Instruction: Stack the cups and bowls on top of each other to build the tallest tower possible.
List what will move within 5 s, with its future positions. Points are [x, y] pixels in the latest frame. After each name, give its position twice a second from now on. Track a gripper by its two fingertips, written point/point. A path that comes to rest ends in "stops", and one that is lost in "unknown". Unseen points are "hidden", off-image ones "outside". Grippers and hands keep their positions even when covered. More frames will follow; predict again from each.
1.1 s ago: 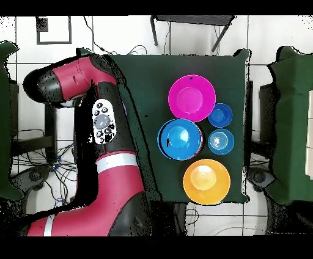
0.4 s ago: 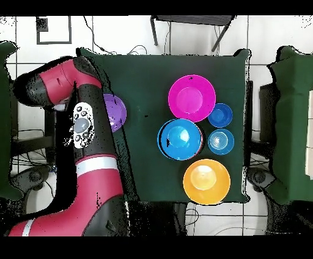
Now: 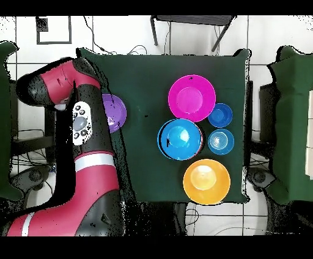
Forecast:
purple bowl: [107, 113] [107, 113] [107, 113] [107, 113] [107, 113] [107, 113] [106, 112] [106, 112] [106, 111] [107, 109] [111, 105]
gripper: [84, 93]/[93, 95] [94, 91]/[102, 93] [100, 89]/[108, 91] [93, 97]/[100, 99] [89, 106]/[96, 107] [90, 104]/[97, 106] [90, 104]/[97, 106] [94, 104]/[95, 104] [93, 104]/[94, 104] [92, 101]/[92, 101] [95, 96]/[95, 96]

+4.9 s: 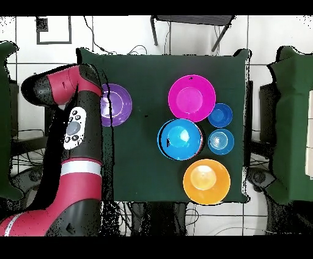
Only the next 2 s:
purple bowl: [111, 105] [118, 101] [128, 98] [133, 98] [138, 102]
gripper: [95, 96]/[95, 96] [102, 91]/[102, 91] [110, 85]/[110, 85] [111, 84]/[111, 84] [117, 85]/[117, 85]

